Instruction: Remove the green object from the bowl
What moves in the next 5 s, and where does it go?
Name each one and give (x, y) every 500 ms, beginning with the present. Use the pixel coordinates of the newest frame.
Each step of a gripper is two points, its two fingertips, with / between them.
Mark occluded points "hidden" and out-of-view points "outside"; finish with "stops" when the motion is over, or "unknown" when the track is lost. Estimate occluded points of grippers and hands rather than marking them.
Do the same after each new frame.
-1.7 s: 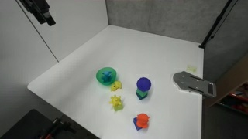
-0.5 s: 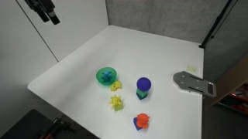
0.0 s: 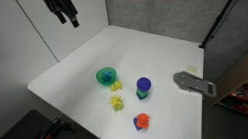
blue spiky toy ball: (107, 75) (107, 75) (107, 75) (107, 75) (107, 75) (107, 75) (107, 75) (107, 75) (107, 75) (106, 74) (108, 67)
gripper: (77, 27)/(66, 24) (92, 36)/(80, 32) (101, 48)/(89, 43) (106, 60)/(96, 55) (111, 69)/(102, 64) (112, 72)/(103, 67) (113, 73)/(104, 69) (113, 74)/(104, 70) (111, 76)/(104, 72) (109, 74)/(105, 72) (107, 66)/(103, 65)

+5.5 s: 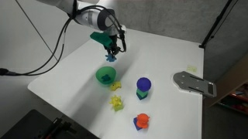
blue spiky toy ball: (111, 58) (123, 63) (127, 72) (127, 80) (126, 84) stops
gripper: (113, 58)/(110, 56) (125, 63)/(122, 61) (130, 73)/(127, 70) (129, 82)/(126, 79) (129, 86)/(126, 83) (127, 85)/(124, 82) (130, 85)/(122, 78) (129, 83)/(121, 76) (123, 72)/(113, 66) (111, 61)/(100, 56) (99, 50)/(86, 45)

